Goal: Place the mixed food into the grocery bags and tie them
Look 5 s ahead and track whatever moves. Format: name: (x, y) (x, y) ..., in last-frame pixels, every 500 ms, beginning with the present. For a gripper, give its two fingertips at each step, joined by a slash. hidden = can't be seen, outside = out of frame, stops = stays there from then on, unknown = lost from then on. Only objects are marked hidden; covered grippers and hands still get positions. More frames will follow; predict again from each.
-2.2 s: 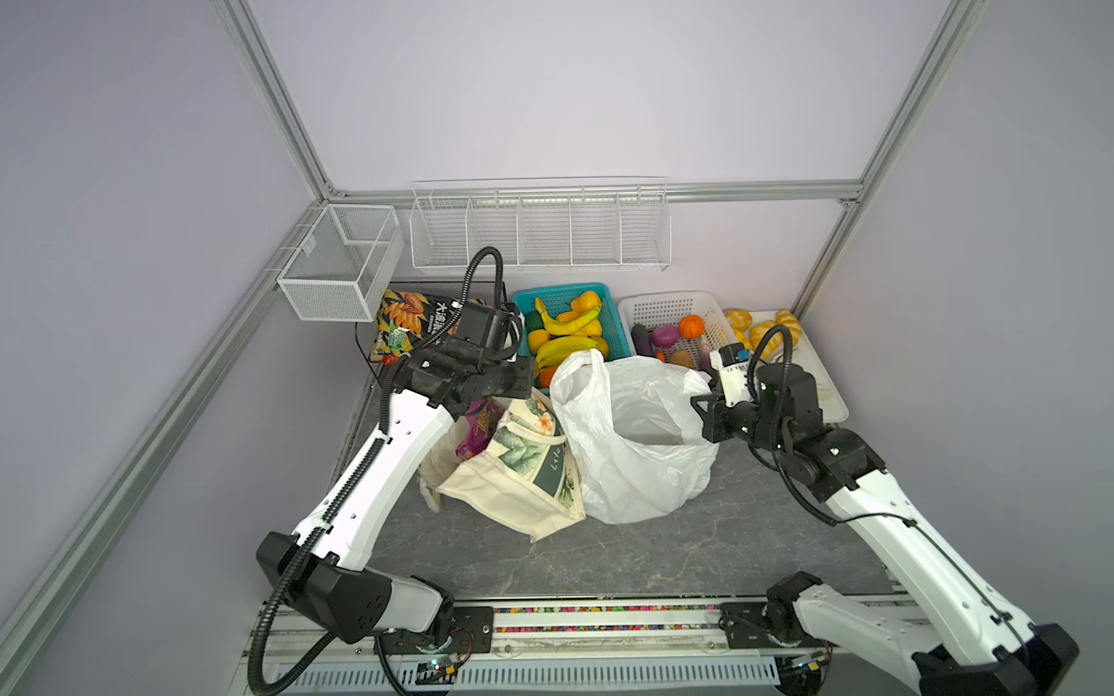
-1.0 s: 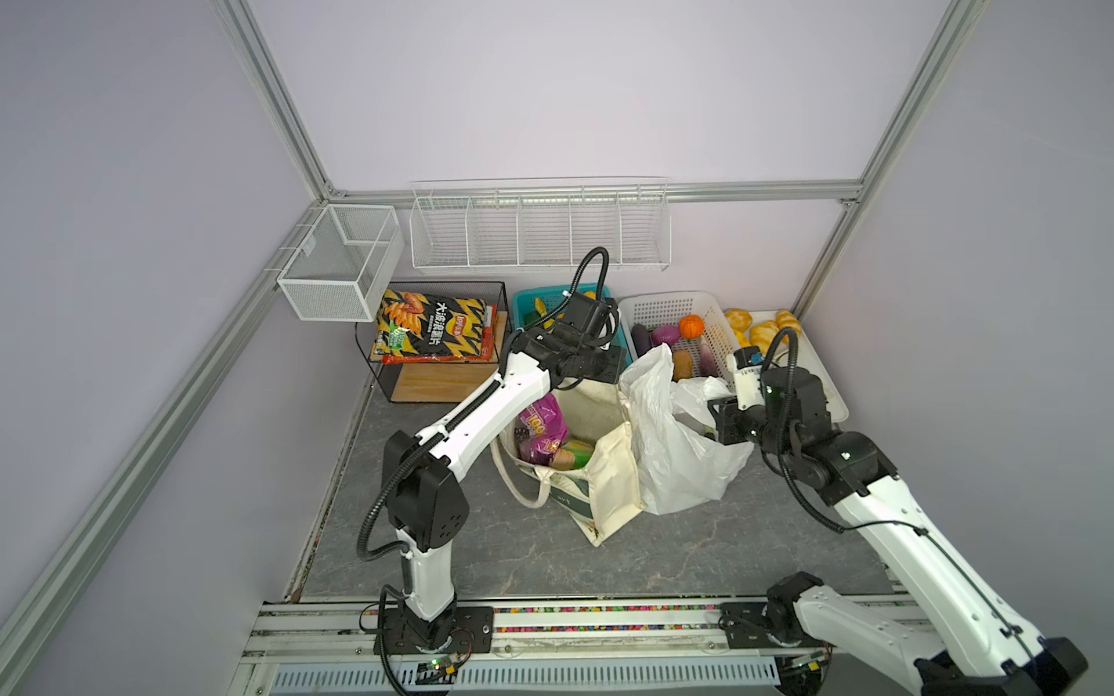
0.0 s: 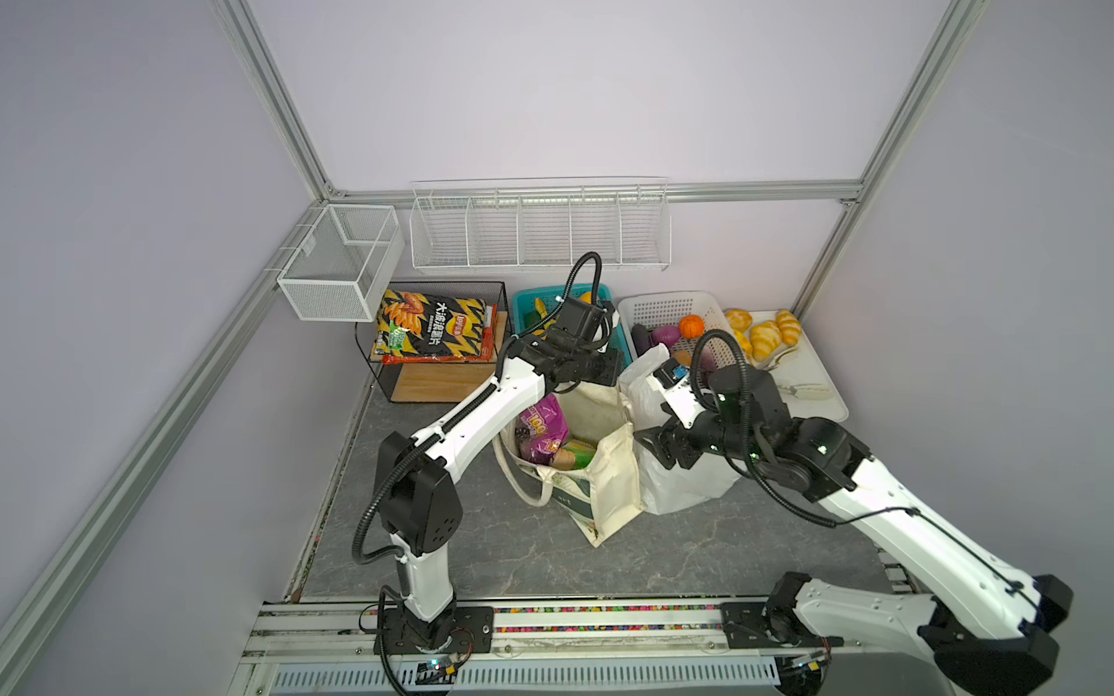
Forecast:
cream printed tote bag: (574, 458) (574, 458) (580, 449) (581, 447) (535, 443) (520, 438) (501, 434) (479, 432) stops
robot's left gripper: (619, 368)/(621, 368) (618, 368)/(620, 368) (537, 368)/(569, 370) (515, 434)/(534, 429) (491, 387)/(494, 386) (510, 378)/(512, 378) (490, 363)/(492, 363) (453, 349)/(482, 347) (485, 333)/(523, 333) (608, 363)/(644, 372) (637, 342)/(673, 350)
robot's right gripper: (636, 434)/(663, 408) (623, 432)/(630, 424) (637, 424)/(638, 423) (636, 424)/(637, 423) (582, 454)/(583, 453) (542, 472)/(543, 469) (514, 453)/(519, 445) (503, 467)/(524, 433) (615, 407)/(647, 375) (702, 424)/(744, 404) (722, 416)/(743, 408)

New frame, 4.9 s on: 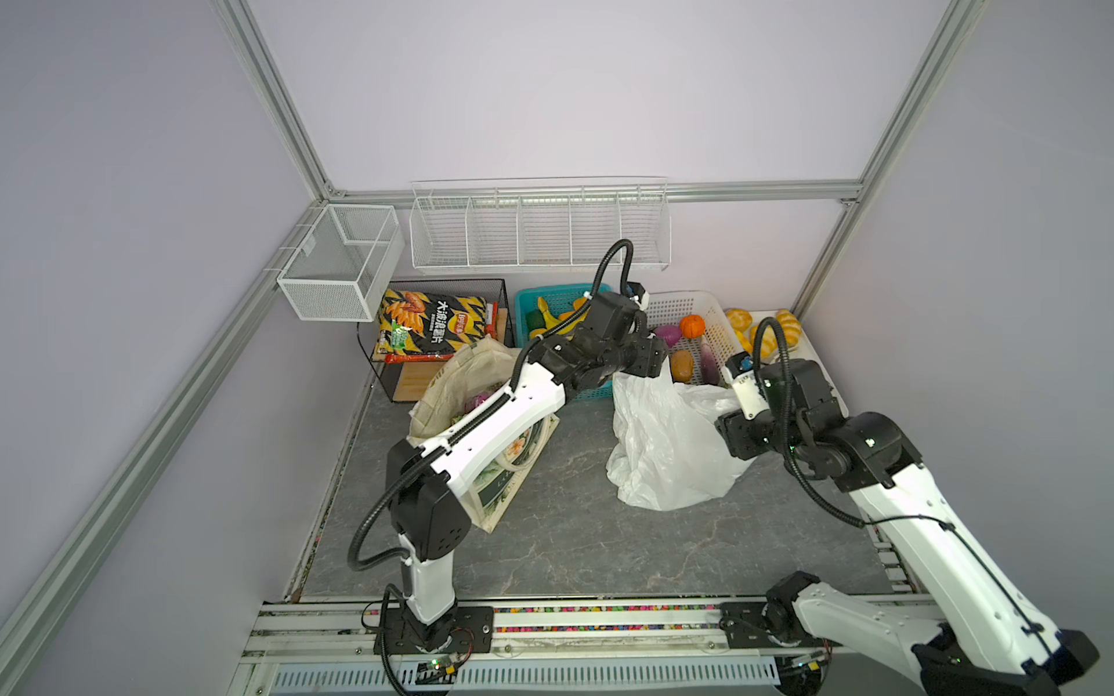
white plastic bag: (677, 438) (677, 438) (676, 438) (673, 438) (672, 438) (672, 438) (656, 452) stops
robot's left gripper: (632, 344)/(668, 352) (642, 344)/(674, 351) (652, 354)/(654, 355) (632, 352)/(633, 353) (636, 363)/(638, 363) (626, 368)/(628, 368) (588, 405)/(592, 407) (568, 344)/(601, 367) (600, 360)/(620, 390) (616, 385)/(618, 386) (614, 387)/(616, 387)
robot's right gripper: (718, 425)/(747, 413) (723, 407)/(737, 402) (724, 401)/(735, 397) (737, 403)/(761, 395) (722, 375)/(768, 362) (718, 375)/(727, 372) (723, 387)/(729, 386) (722, 383)/(729, 381) (723, 384)/(729, 383) (732, 378)/(745, 376) (681, 365)/(727, 338)

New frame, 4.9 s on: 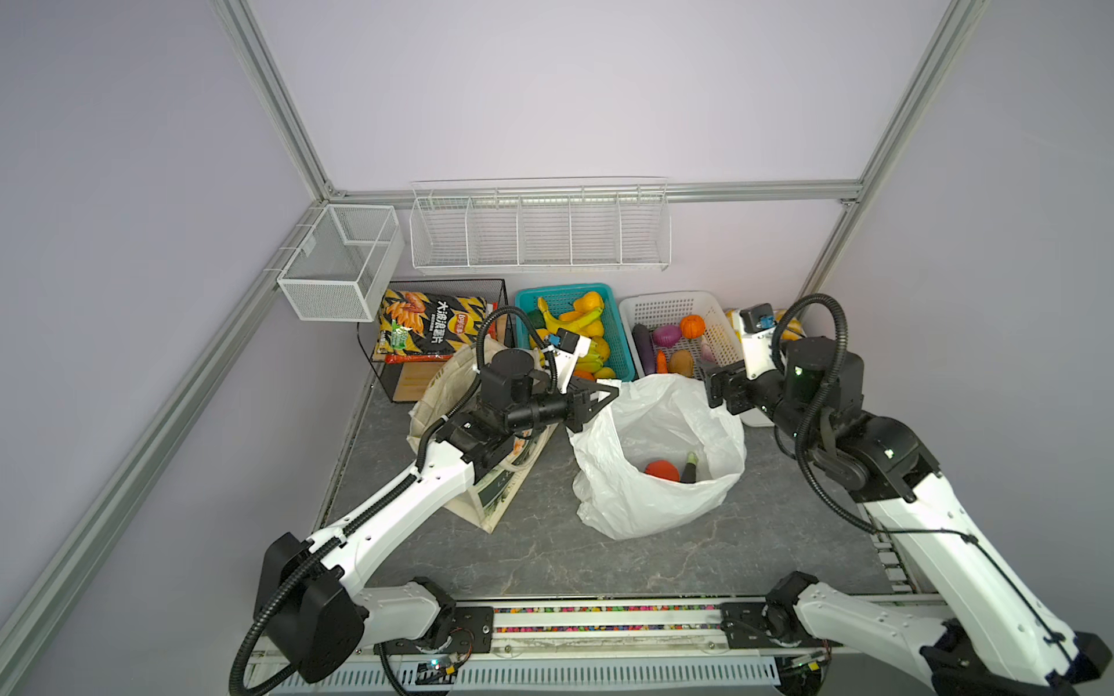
robot's left gripper: (616, 391)/(617, 392) (604, 375)/(605, 375) (604, 380)/(605, 380) (603, 379)/(604, 380) (589, 368)/(603, 379) (600, 370)/(616, 382) (611, 378)/(613, 379) (611, 375)/(612, 375) (606, 371)/(608, 370) stops
robot's right gripper: (700, 361)/(750, 343) (620, 432)/(644, 388) (587, 425)/(610, 384) (588, 416)/(599, 398) (596, 428)/(599, 421) (596, 431)/(600, 424) (586, 453)/(610, 415) (562, 418)/(600, 389) (579, 415)/(611, 402) (569, 403)/(615, 380) (582, 425)/(614, 406)

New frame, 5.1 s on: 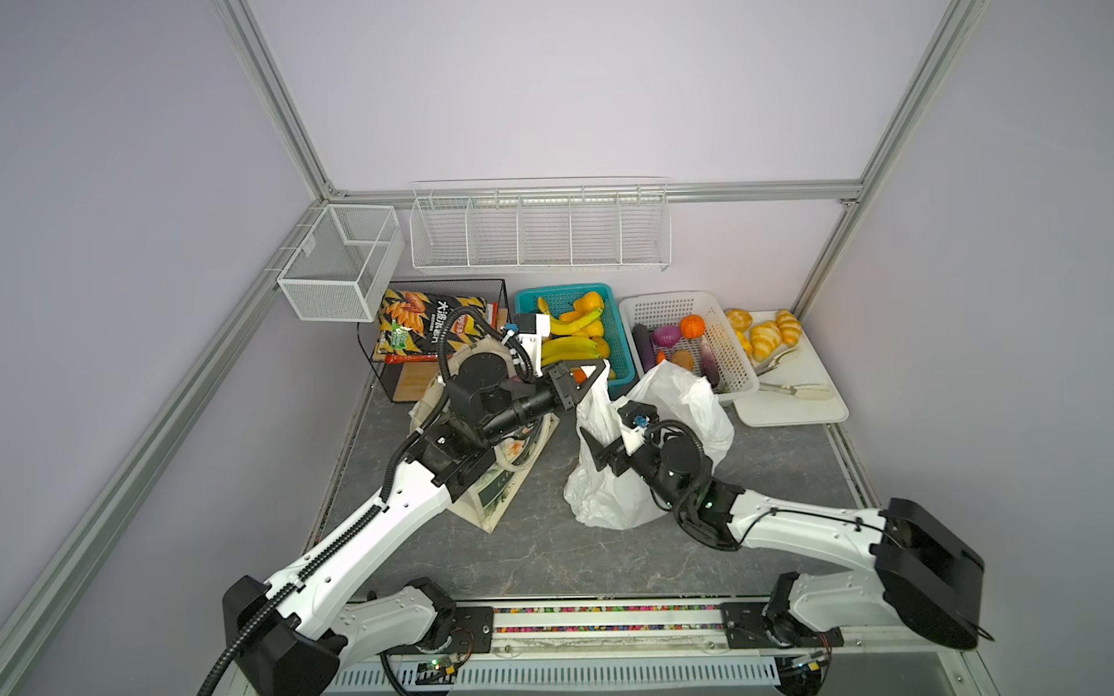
robot's left gripper: (601, 364)/(602, 364) (602, 362)/(603, 362) (604, 361)/(605, 361) (596, 365)/(597, 364) (591, 361)/(592, 361) (583, 358)/(584, 357) (582, 358)/(583, 357) (585, 344)/(586, 343) (582, 341)/(583, 340) (545, 338)/(571, 341) (611, 328)/(643, 353)
robot's right gripper: (581, 428)/(620, 401) (591, 430)/(610, 390) (580, 418)/(583, 393) (583, 434)/(589, 415) (559, 417)/(594, 385) (572, 378)/(604, 371) (586, 404)/(622, 395) (581, 413)/(620, 387) (593, 429)/(623, 392) (664, 411)/(702, 377) (704, 407)/(739, 396)

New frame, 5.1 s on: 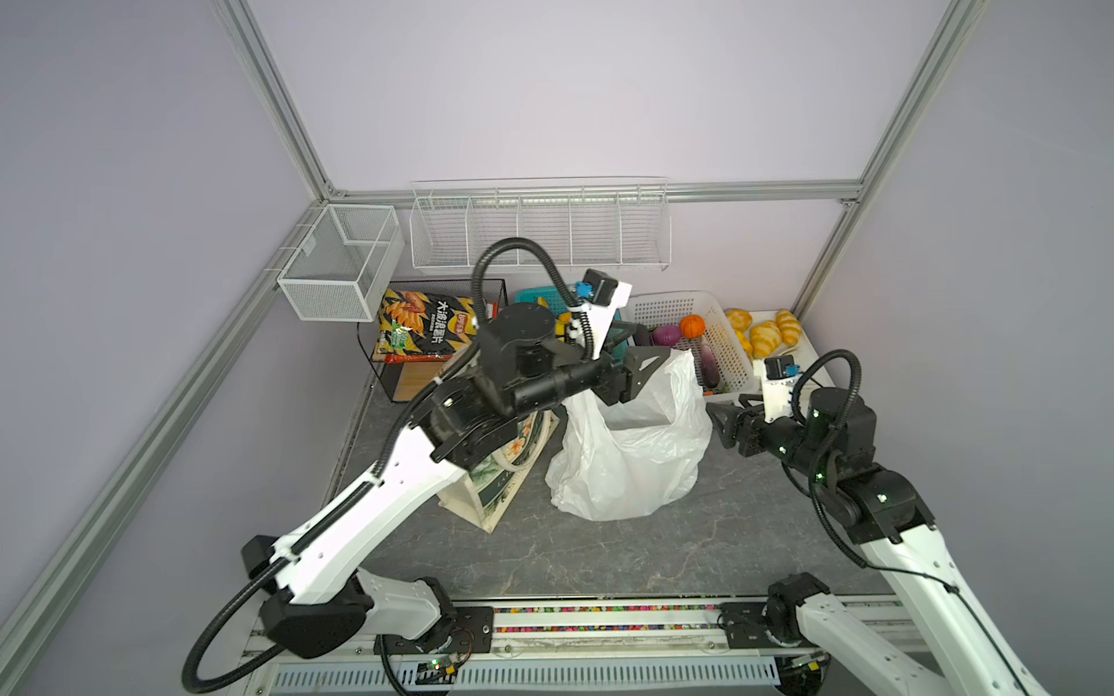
robot's left gripper: (634, 328)/(666, 352) (686, 335)/(716, 363) (671, 363)/(696, 385) (659, 359)/(685, 380) (657, 345)/(685, 370) (672, 356)/(690, 370) (679, 371)/(681, 372) (678, 380)/(680, 382) stops
robot's right gripper: (707, 406)/(739, 398) (711, 412)/(740, 405) (711, 413)/(740, 406) (705, 413)/(733, 405) (686, 412)/(711, 402) (688, 416)/(713, 407) (677, 421)/(710, 398) (658, 416)/(670, 388) (660, 430)/(673, 409) (652, 422)/(681, 390) (662, 418)/(667, 373)

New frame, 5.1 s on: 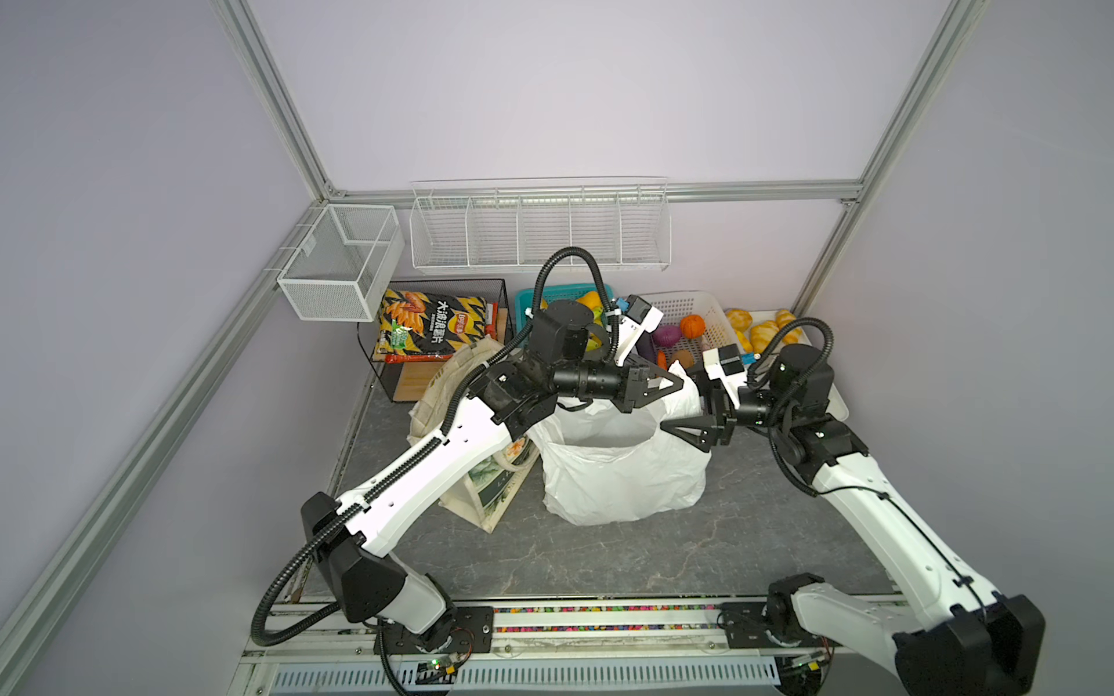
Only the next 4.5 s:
robot's left gripper: (681, 384)/(682, 385) (674, 384)/(675, 384) (671, 384)/(673, 384) (673, 380)/(674, 381) (677, 382)/(679, 382) (680, 376)/(681, 376) (666, 374)/(667, 374) stops
robot's right gripper: (660, 424)/(659, 382) (650, 430)/(649, 423) (645, 436)/(652, 412) (642, 420)/(669, 390) (632, 387)/(674, 368) (640, 362)/(686, 361) (654, 400)/(687, 400) (646, 410)/(684, 398) (633, 412)/(665, 388) (673, 415)/(698, 386)

